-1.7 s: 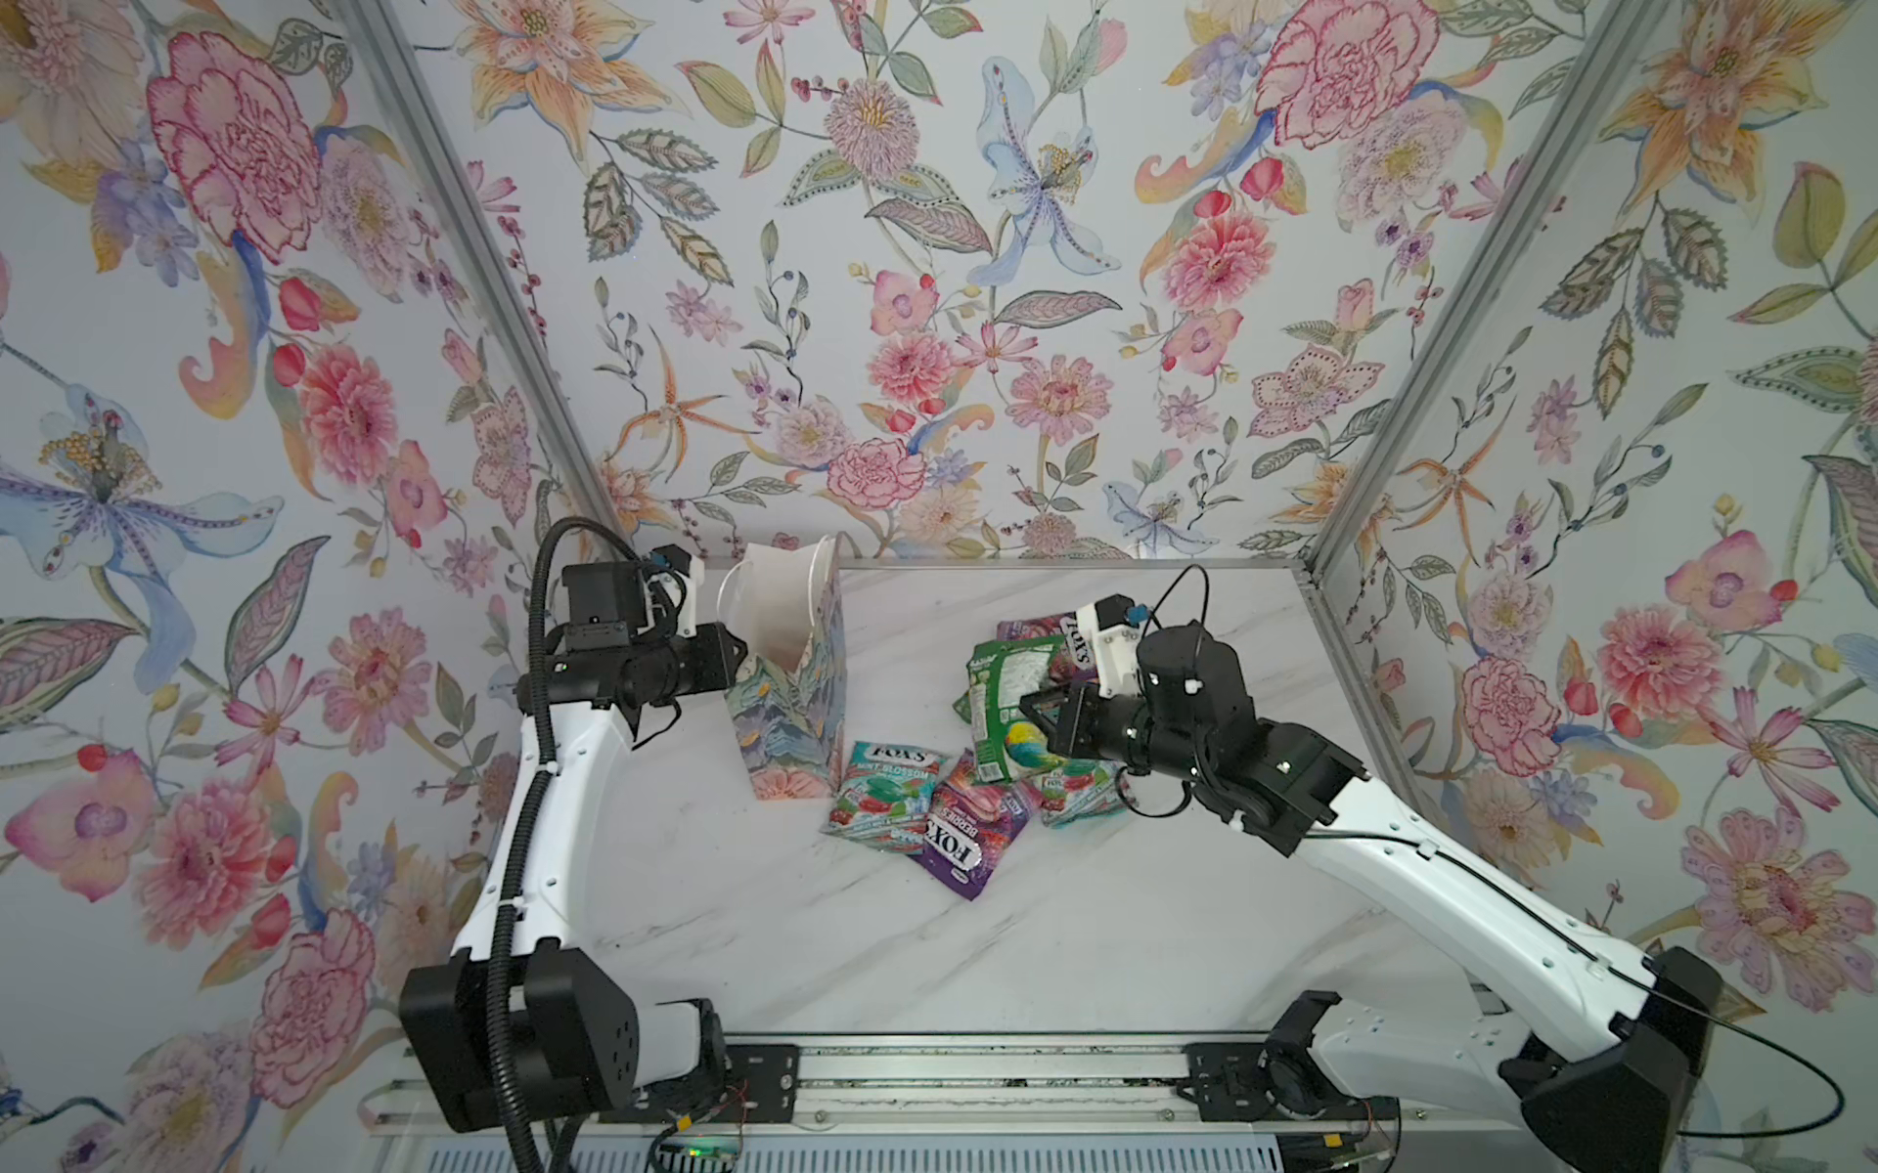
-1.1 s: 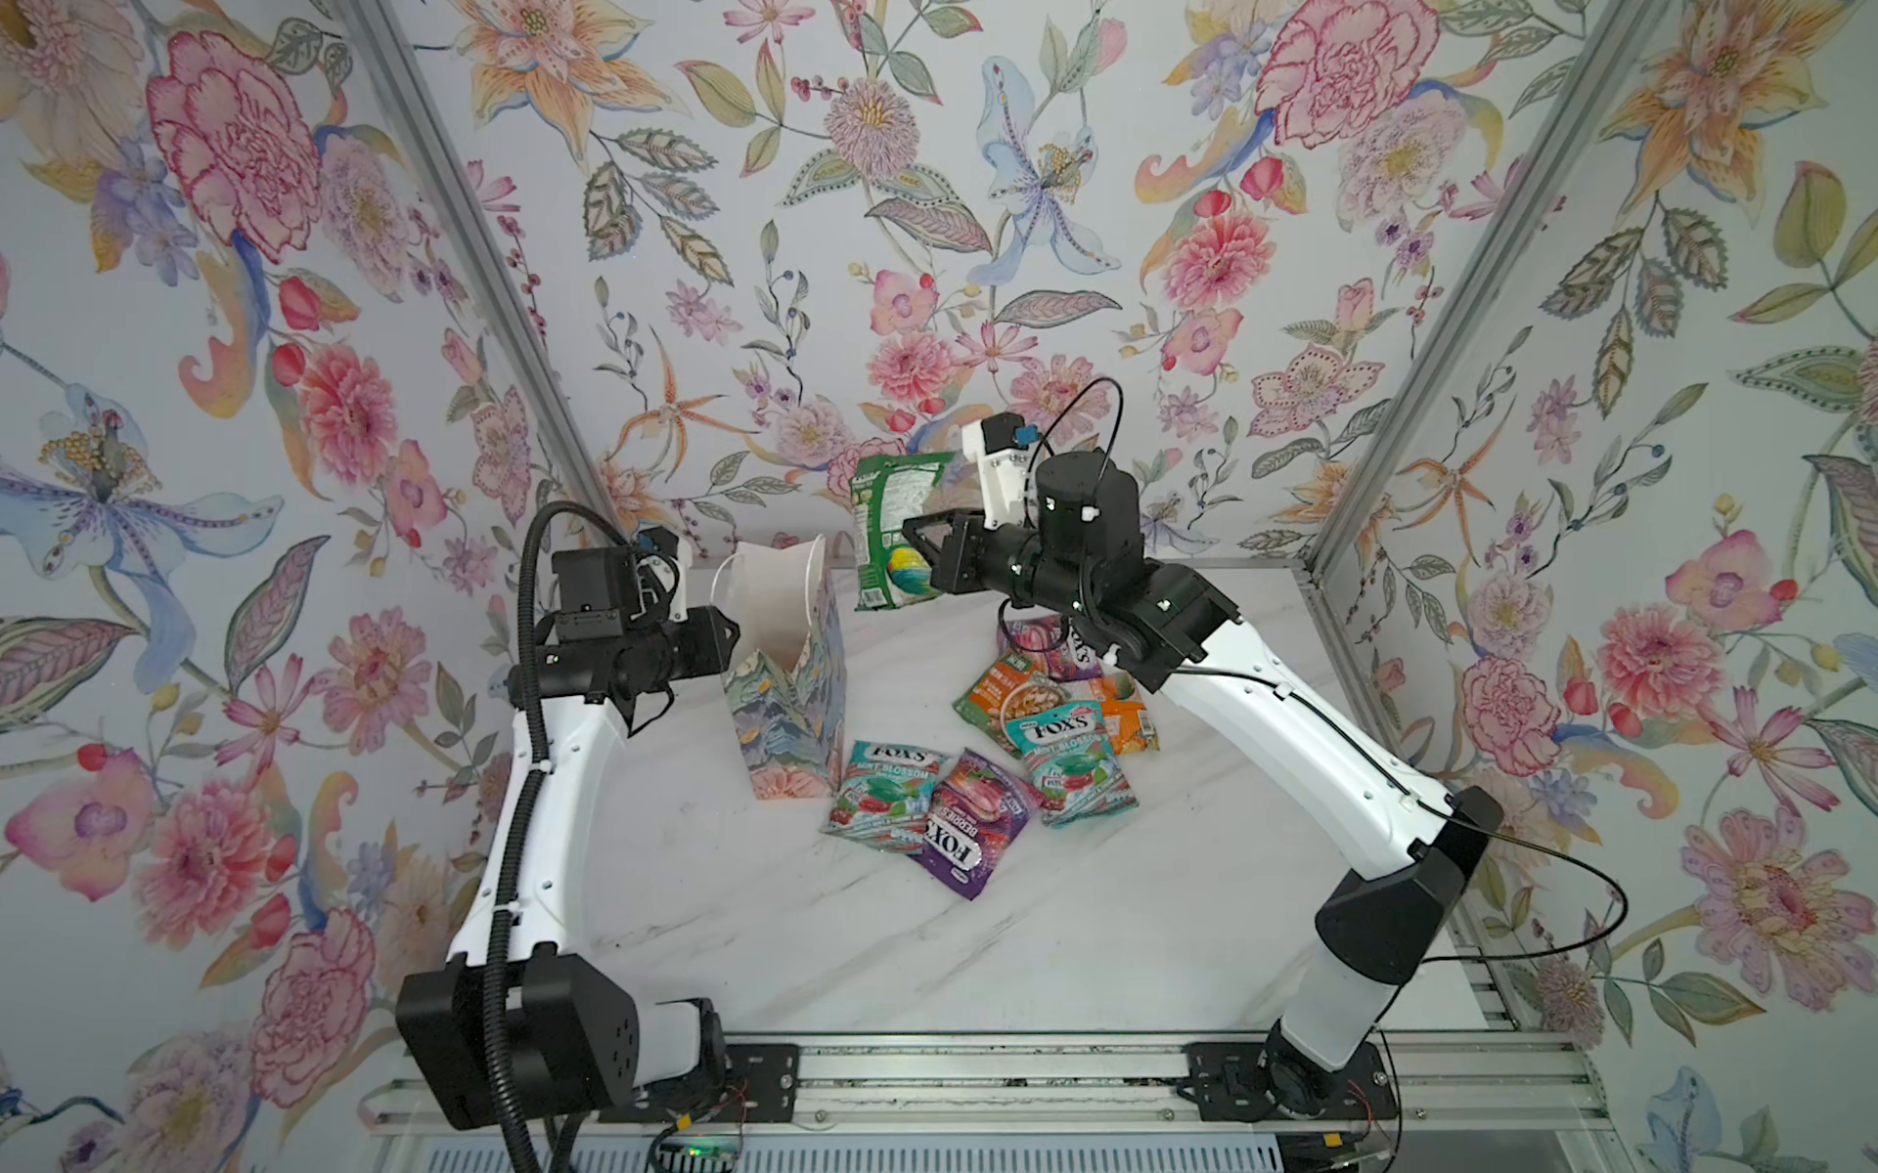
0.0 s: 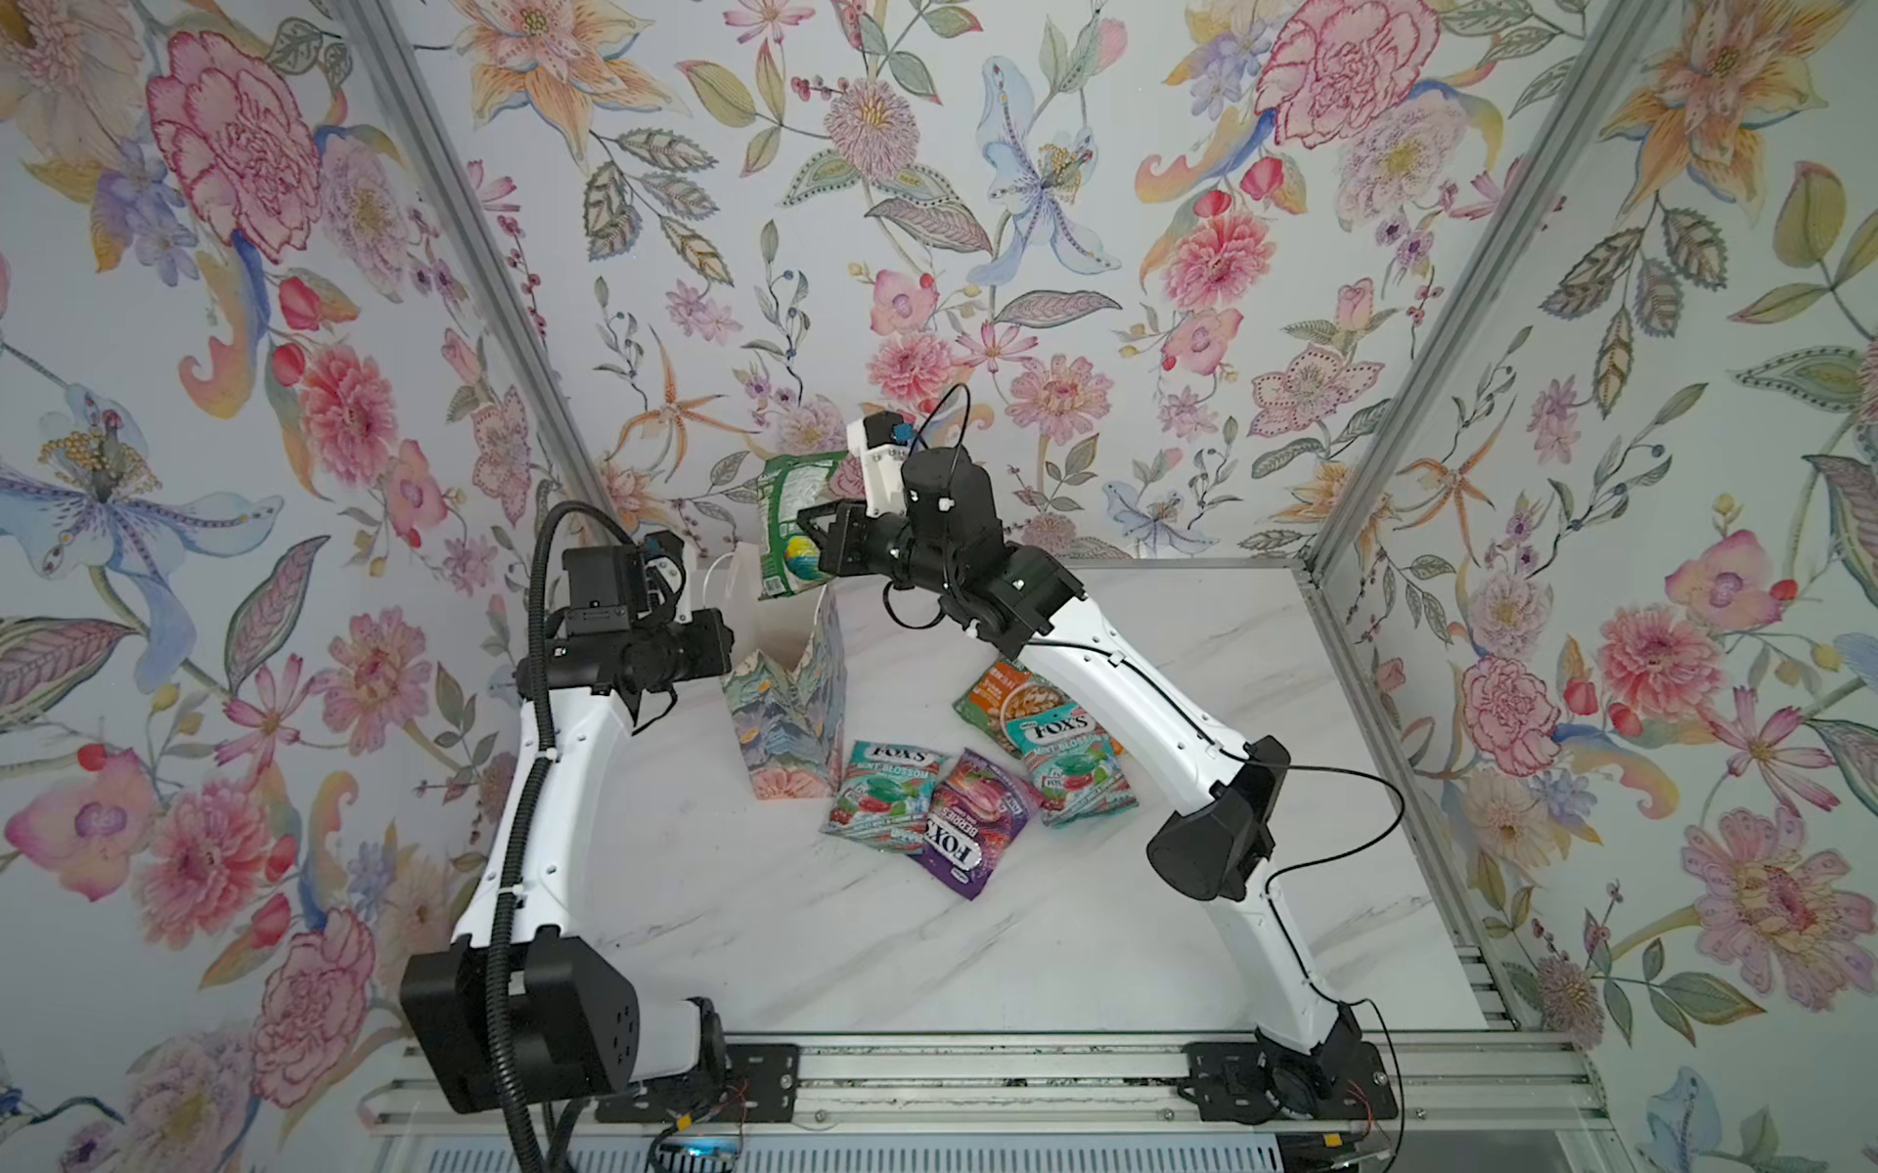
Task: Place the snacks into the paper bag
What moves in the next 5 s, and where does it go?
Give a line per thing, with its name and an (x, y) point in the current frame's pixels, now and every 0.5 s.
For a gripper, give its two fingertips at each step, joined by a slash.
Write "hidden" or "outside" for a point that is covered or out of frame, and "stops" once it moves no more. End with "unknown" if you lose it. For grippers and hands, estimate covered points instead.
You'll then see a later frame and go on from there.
green snack bag: (804, 525) (807, 549) (810, 573) (808, 595) (807, 610) (802, 625) (789, 647) (776, 670) stops
robot's right gripper: (798, 516)/(799, 516) (795, 541)/(796, 541) (802, 560)/(803, 560) (800, 578)/(801, 577) (799, 603)/(800, 603) (800, 584)/(828, 581) (868, 554)/(905, 552) (1014, 748)/(1050, 752) (1016, 810)/(1045, 821) (1016, 805)/(1041, 818) (1012, 796)/(1036, 811)

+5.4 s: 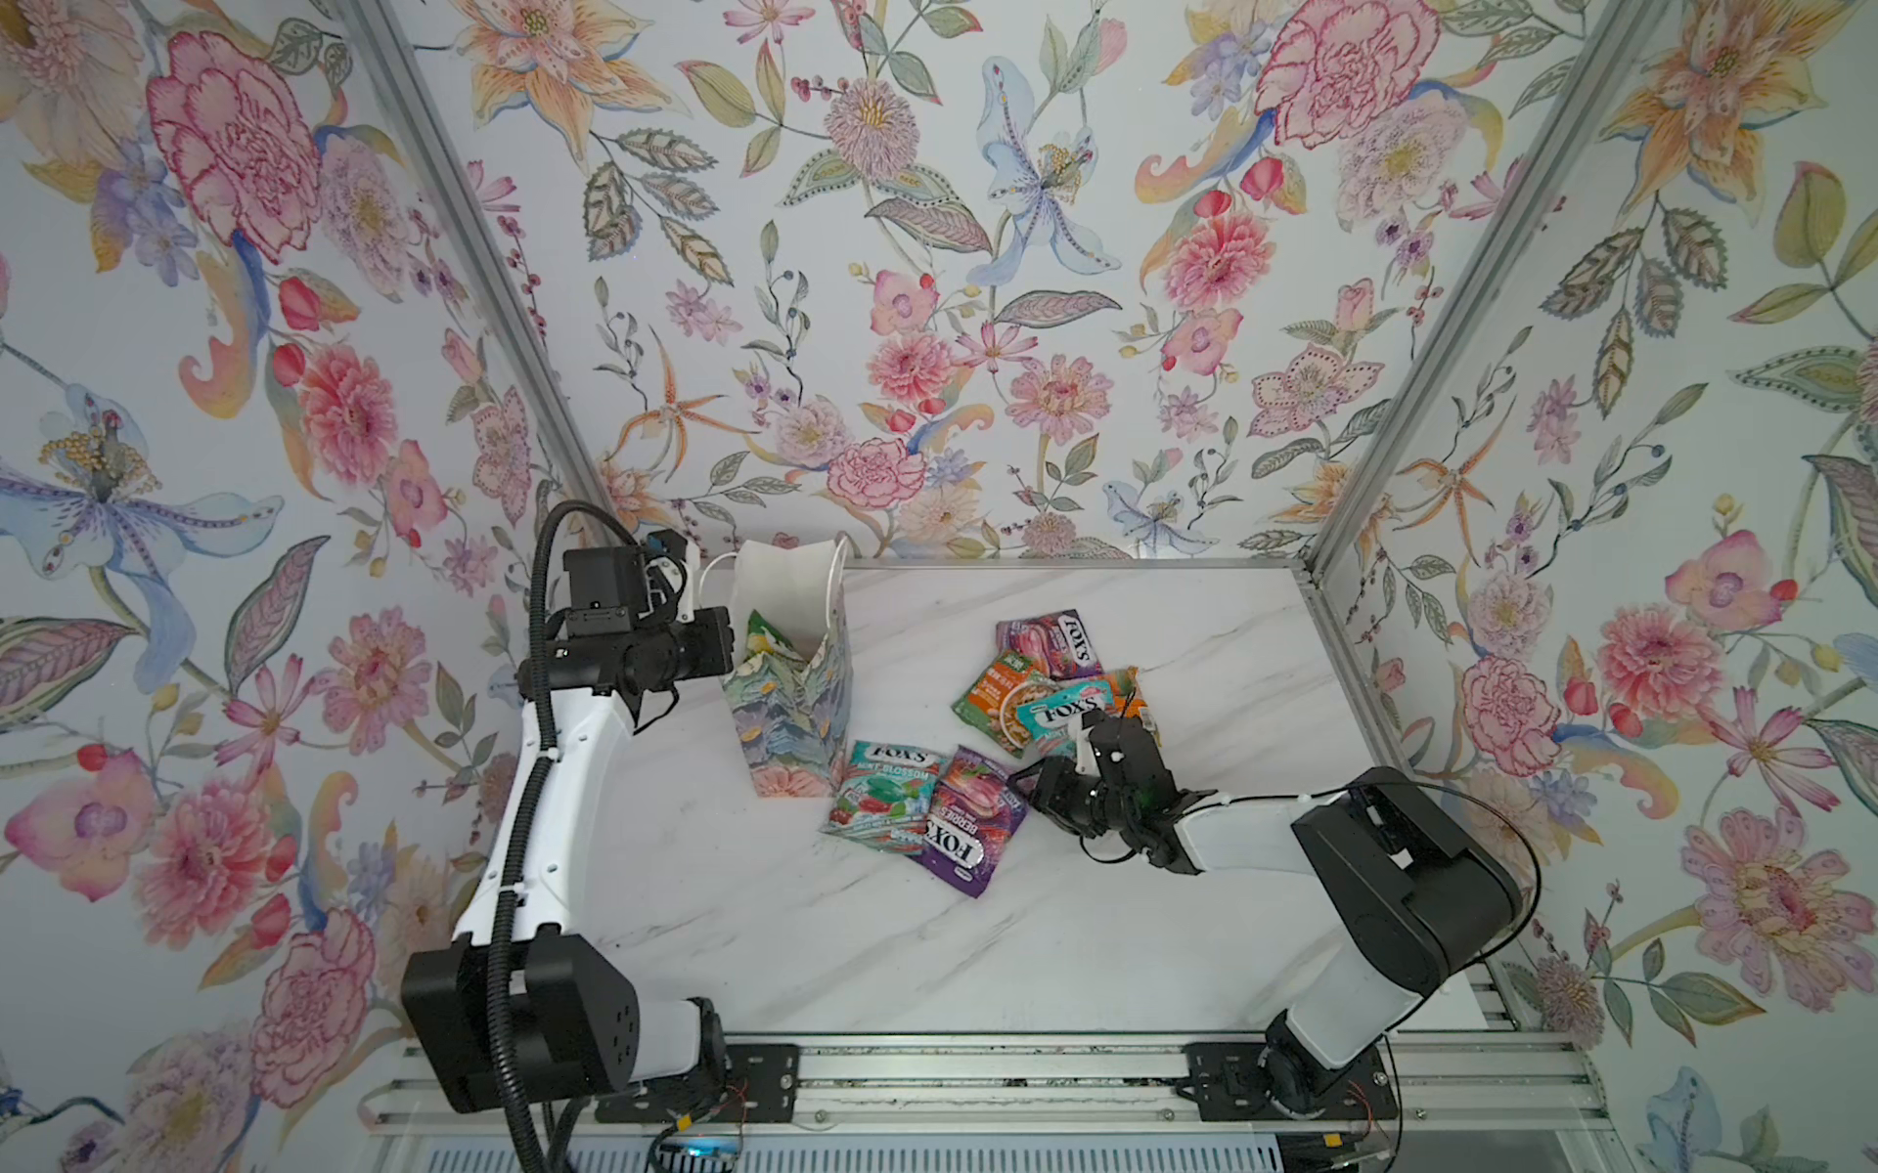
purple Fox's candy bag: (968, 818) (971, 802) (974, 747) (935, 653) (867, 572) (839, 561) (810, 551) (791, 556) (783, 596) (779, 631) (784, 657)
robot's right gripper: (1009, 782)/(1028, 795) (1007, 770)/(1008, 770) (991, 688)/(992, 689) (955, 592)/(956, 592) (874, 521)/(874, 521) (809, 498)/(809, 498) (806, 498)/(807, 498) (799, 509)/(800, 509) (776, 544)/(777, 543) (786, 598)/(787, 598) (784, 628)/(797, 625)

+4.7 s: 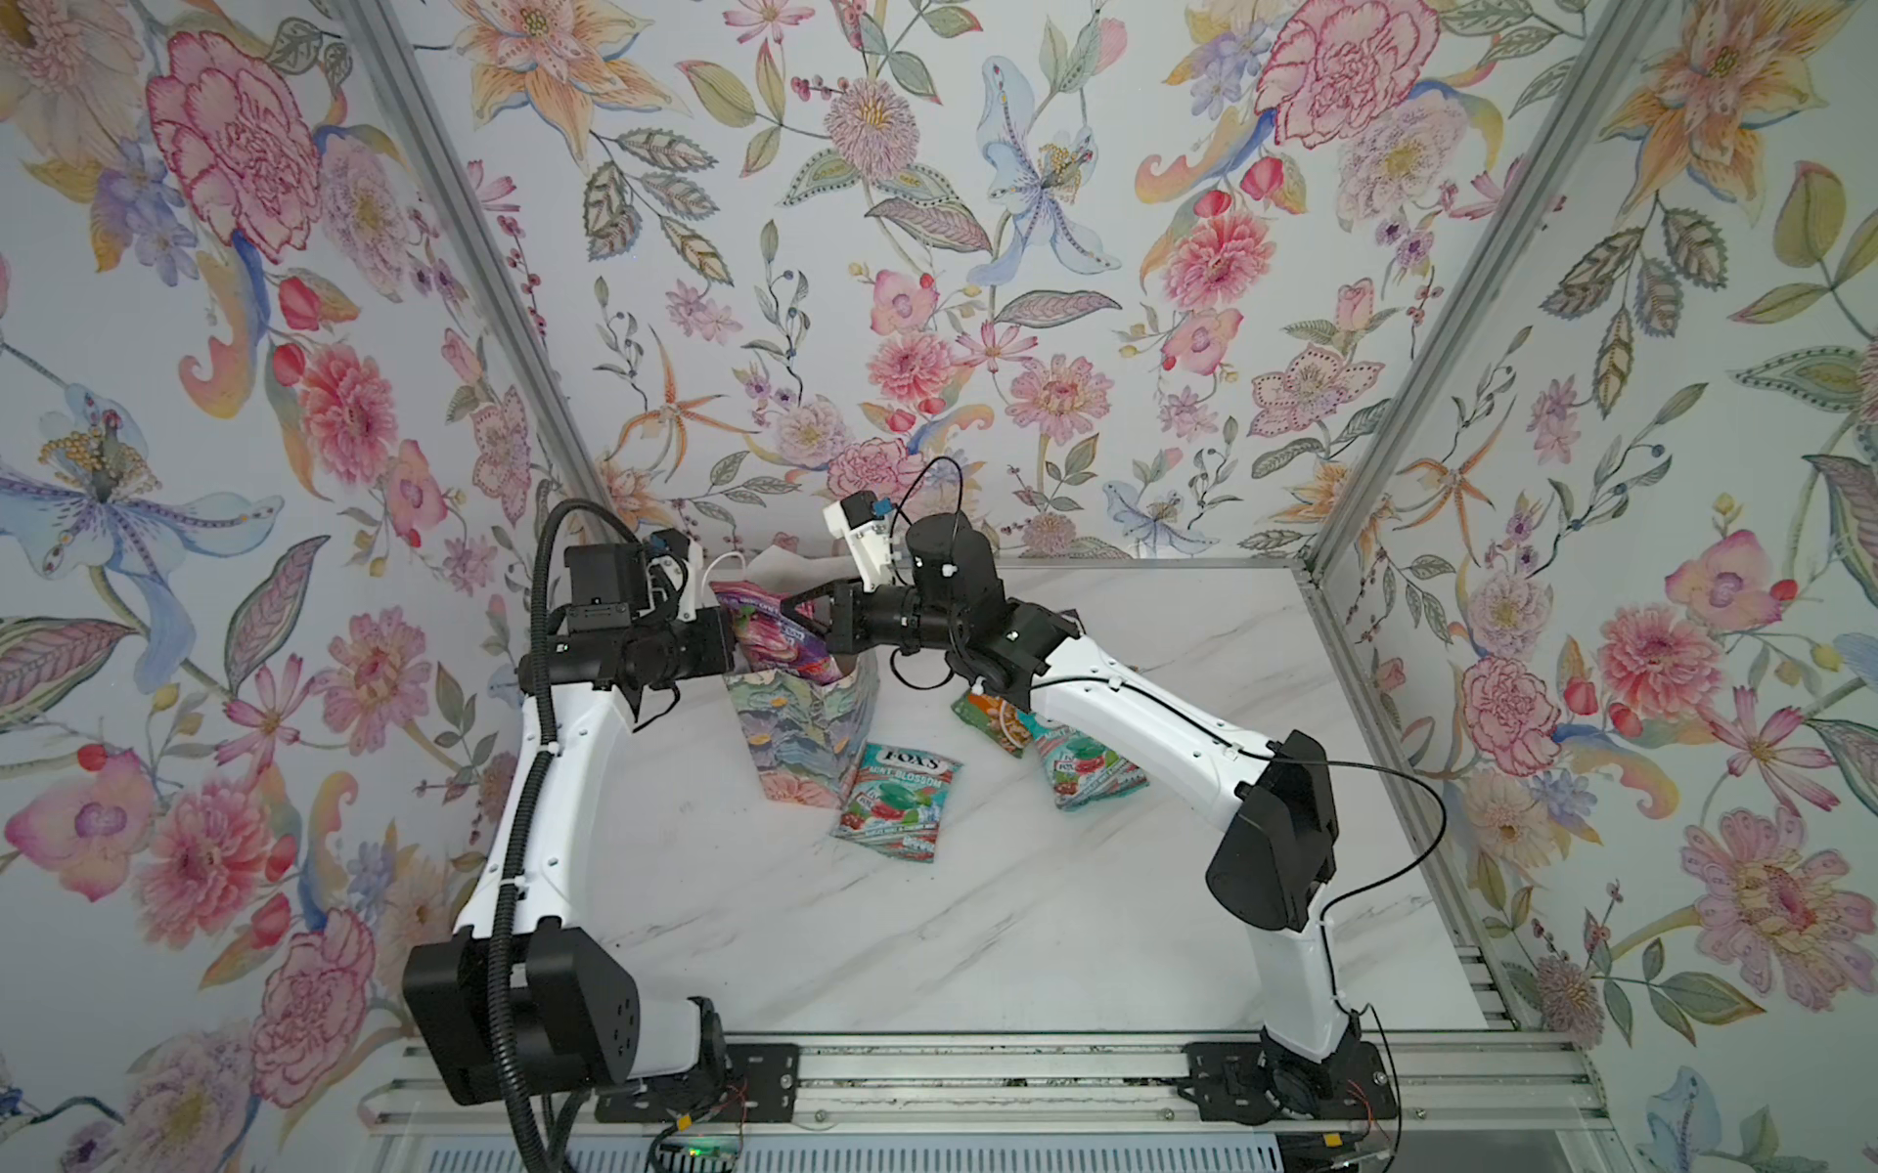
teal Fox's candy bag: (898, 801) (898, 801) (898, 801) (898, 801) (898, 801) (898, 801) (898, 801) (898, 801) (909, 771) (932, 707) (951, 639)
robot's right gripper: (782, 608)/(783, 607) (785, 607)/(803, 601) (839, 600)/(858, 596) (972, 690)/(992, 692) (982, 781)/(1004, 791) (956, 770)/(976, 786) (935, 756)/(955, 773) (929, 756)/(947, 774) (919, 784)/(932, 794) (933, 755)/(934, 755) (968, 630)/(969, 630)

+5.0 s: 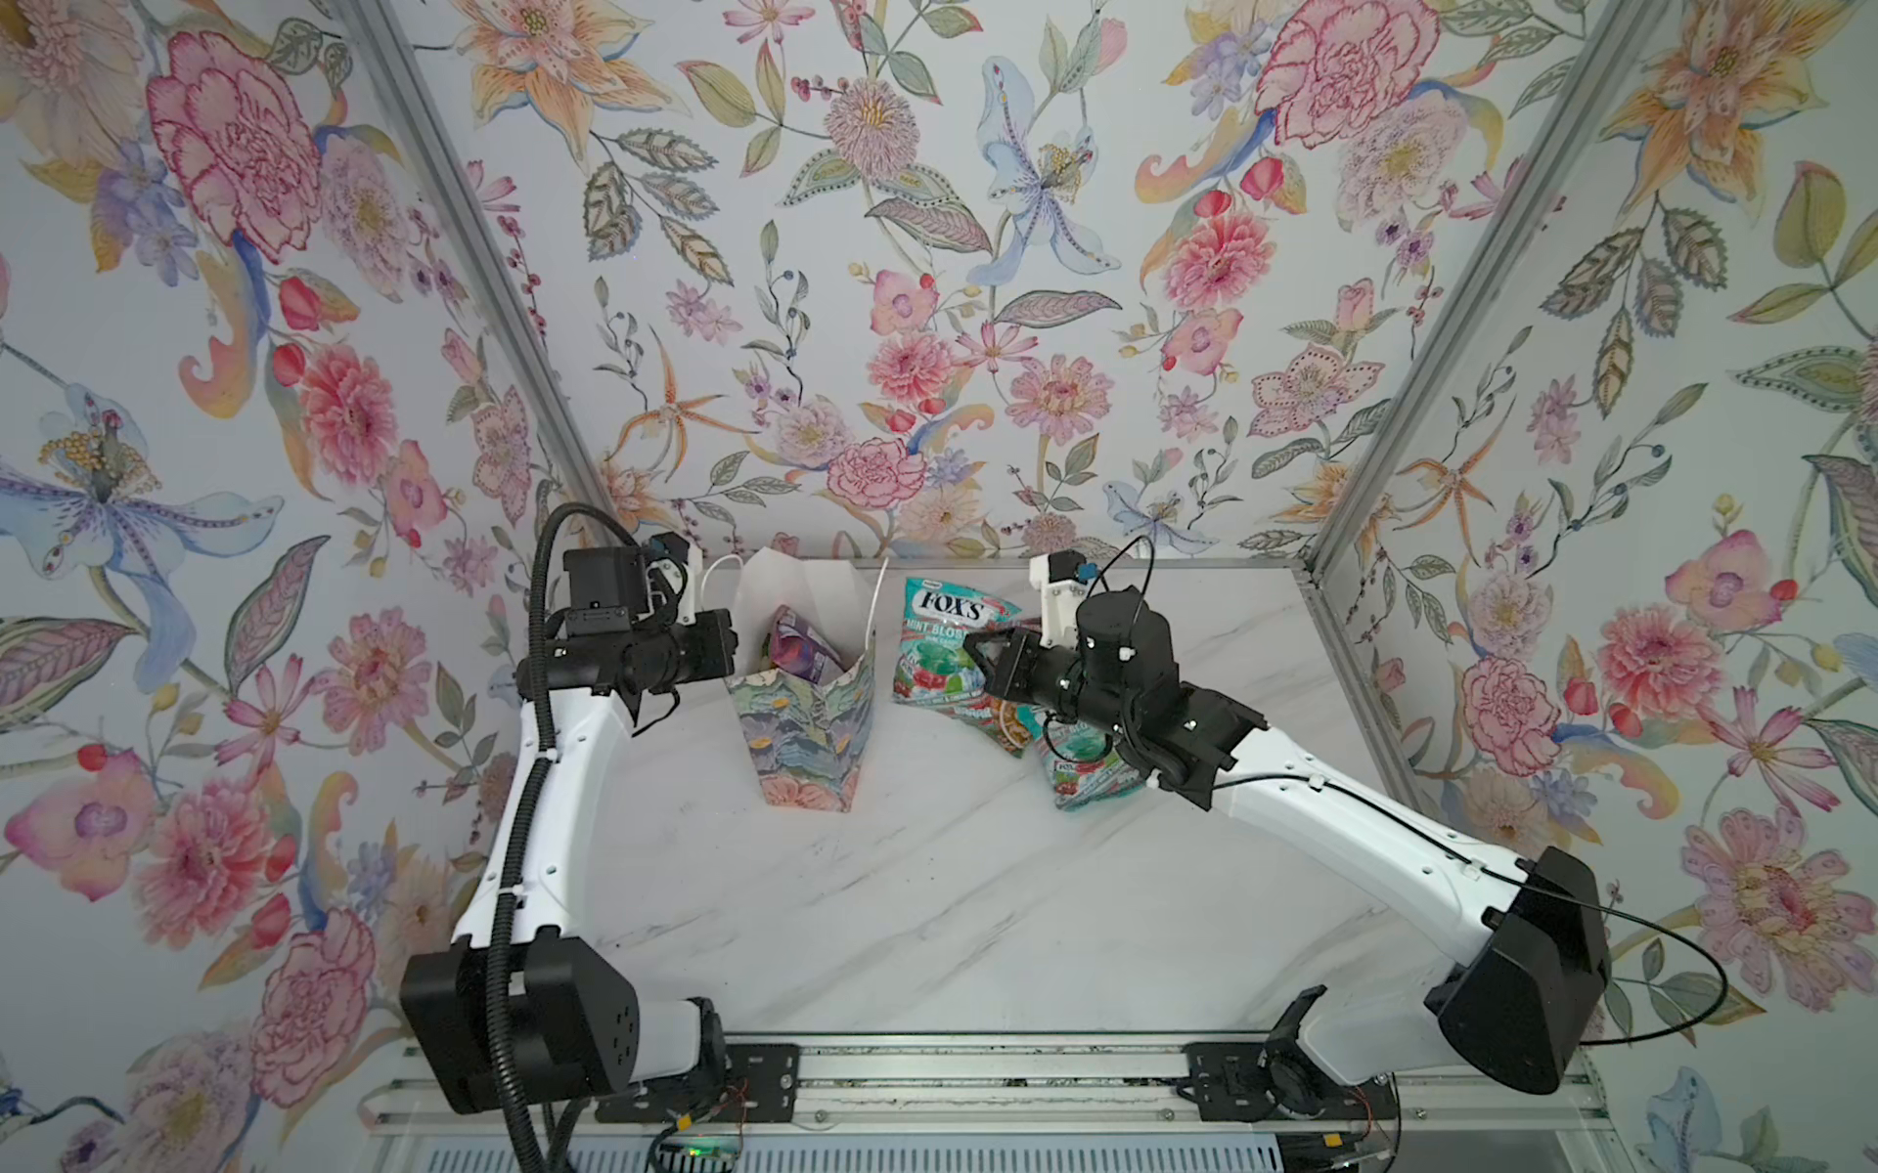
teal Fox's candy bag: (954, 648) (916, 519) (804, 540) (813, 575) (795, 606) (808, 645) (819, 669) stops
robot's right gripper: (966, 640)/(967, 640) (935, 518)/(936, 518) (821, 536)/(822, 536) (828, 563)/(829, 563) (808, 596)/(809, 596) (817, 573)/(845, 574) (914, 565)/(944, 567) (1097, 697)/(1138, 711) (1117, 733)/(1159, 750) (1082, 745)/(1120, 759) (1092, 731)/(1125, 747)

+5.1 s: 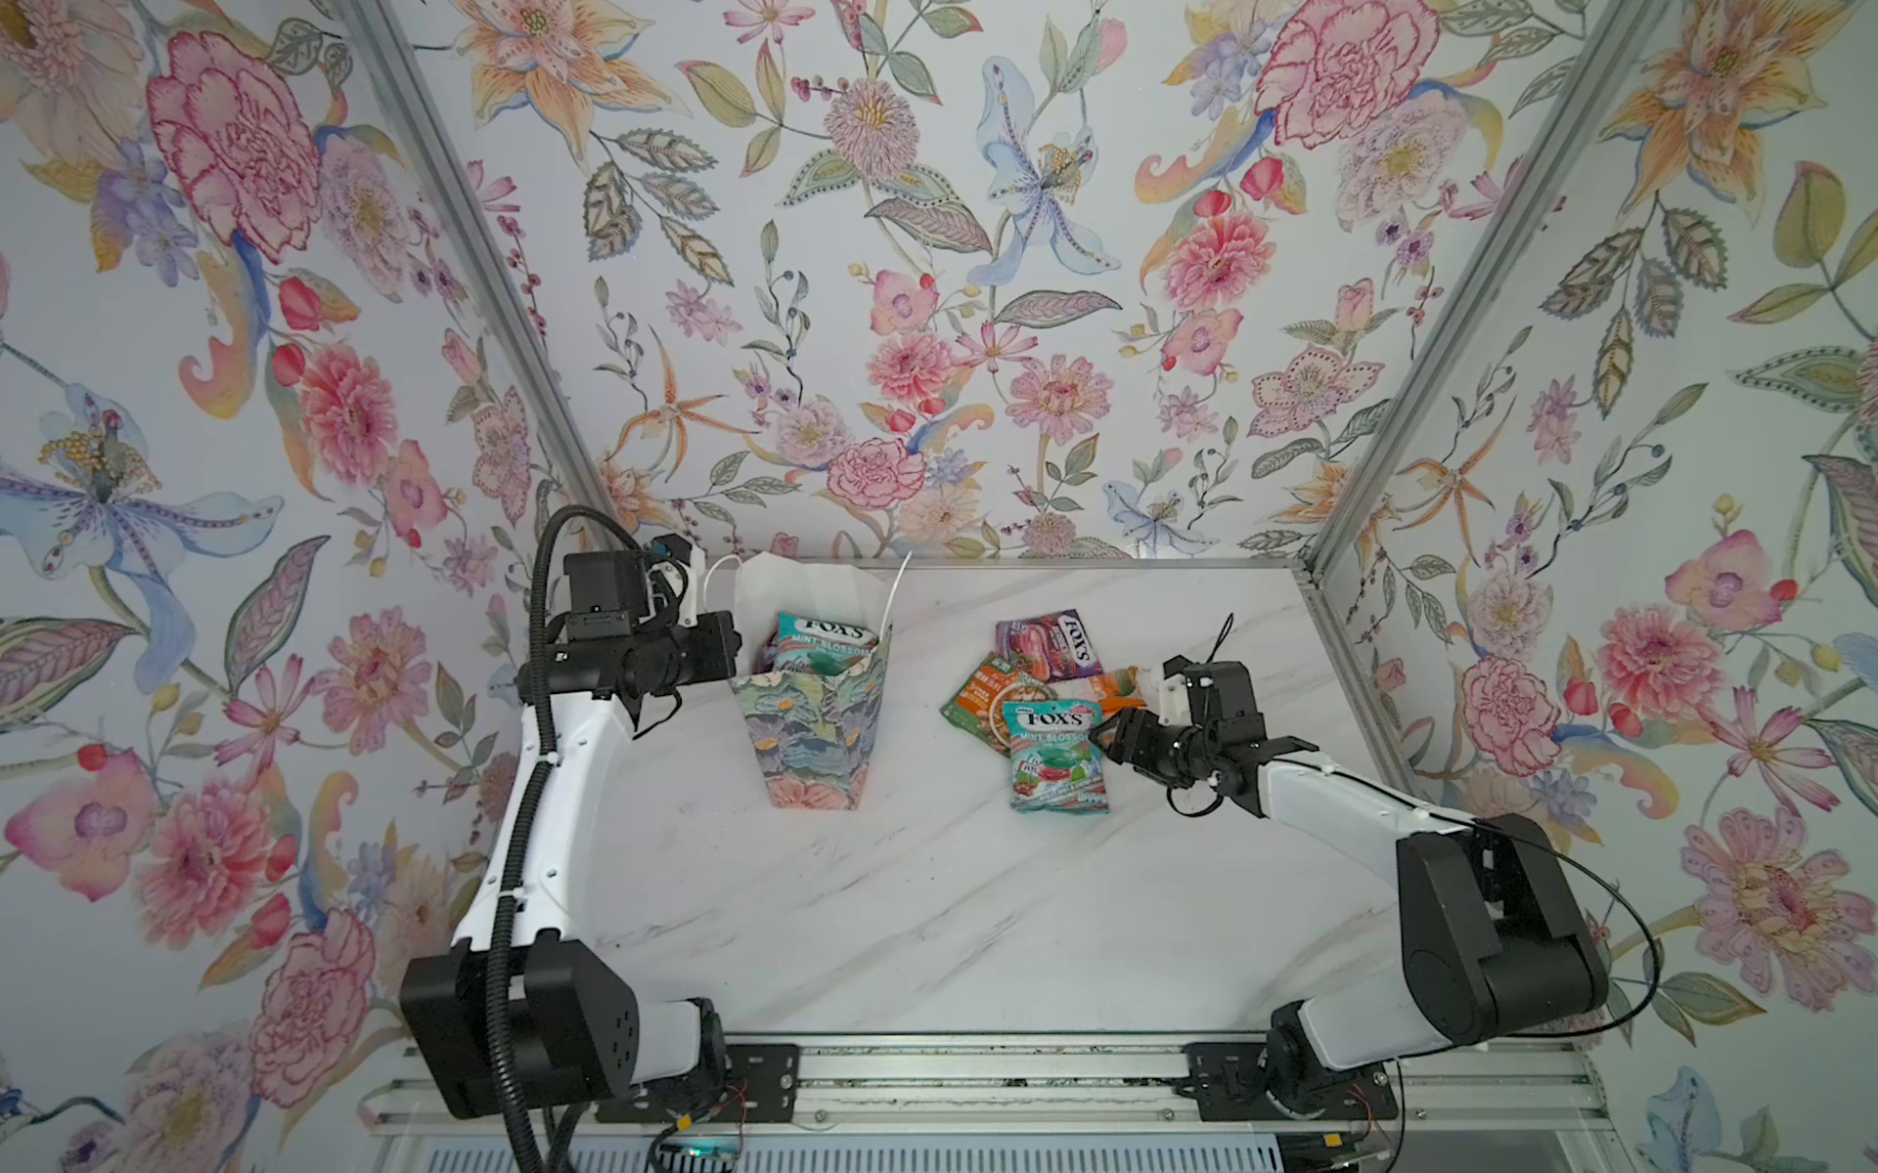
teal Fox's candy bag: (1056, 757) (1053, 755) (1051, 742) (1055, 685) (1020, 571) (901, 534) (821, 535) (810, 566) (800, 598) (806, 622) (819, 645)
robot's right gripper: (1091, 737)/(1123, 753) (1073, 754)/(1098, 774) (1076, 755)/(1080, 759) (1078, 696)/(1083, 700) (1046, 581)/(1053, 583) (904, 515)/(913, 515) (835, 541)/(845, 540) (826, 579)/(836, 578) (813, 613)/(822, 613) (806, 589)/(834, 591) (894, 571)/(924, 574)

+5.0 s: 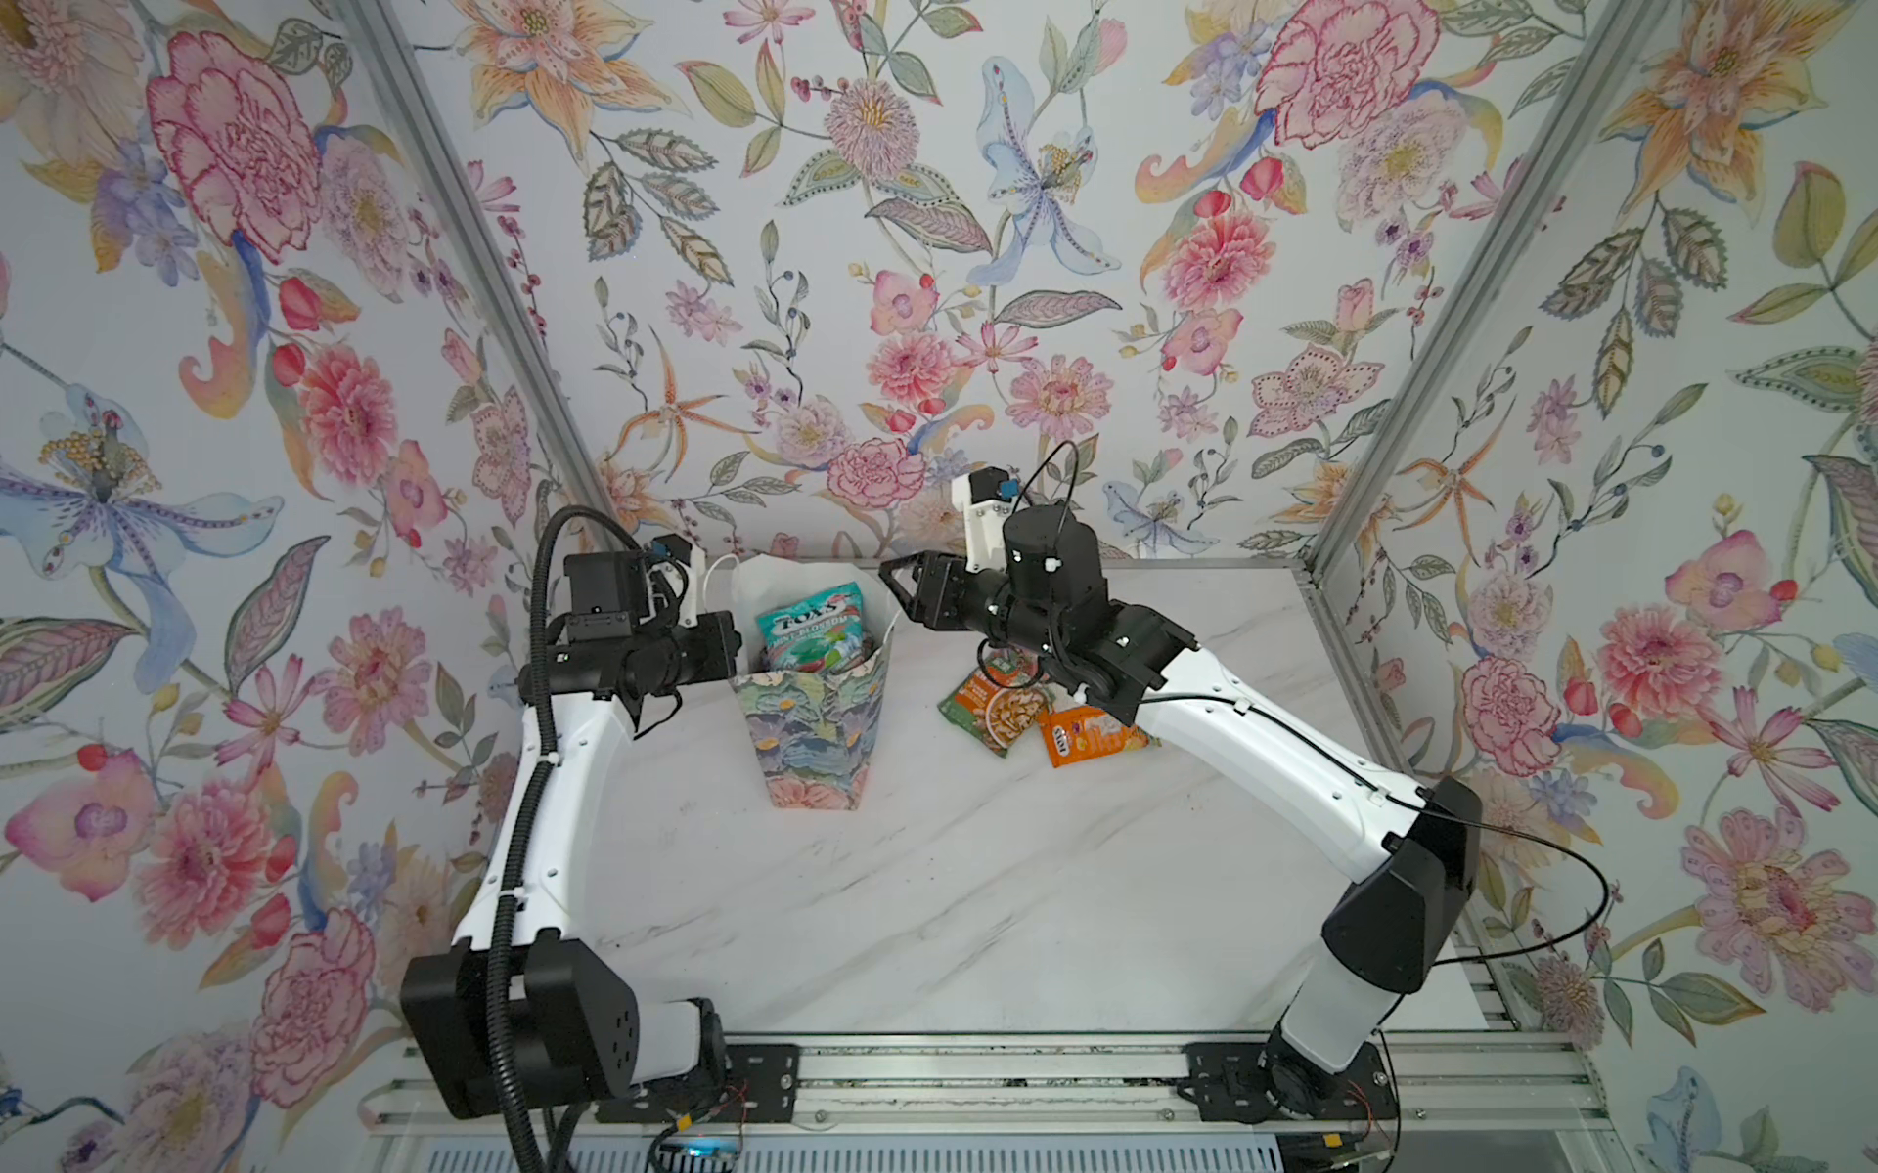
orange and green snack packet: (995, 701) (995, 701) (995, 701) (995, 701) (995, 701) (995, 701) (1000, 691) (994, 645) (983, 571) (929, 543) (845, 548)
robot's right gripper: (884, 568)/(914, 571) (1052, 647)/(1084, 656) (1059, 712)/(1089, 725) (1026, 733)/(1051, 749) (1010, 712)/(1032, 731) (1010, 698)/(1026, 715) (1019, 697)/(1020, 698) (1009, 648)/(1010, 649) (1006, 569)/(1007, 570) (959, 517)/(960, 517) (844, 572)/(845, 571)

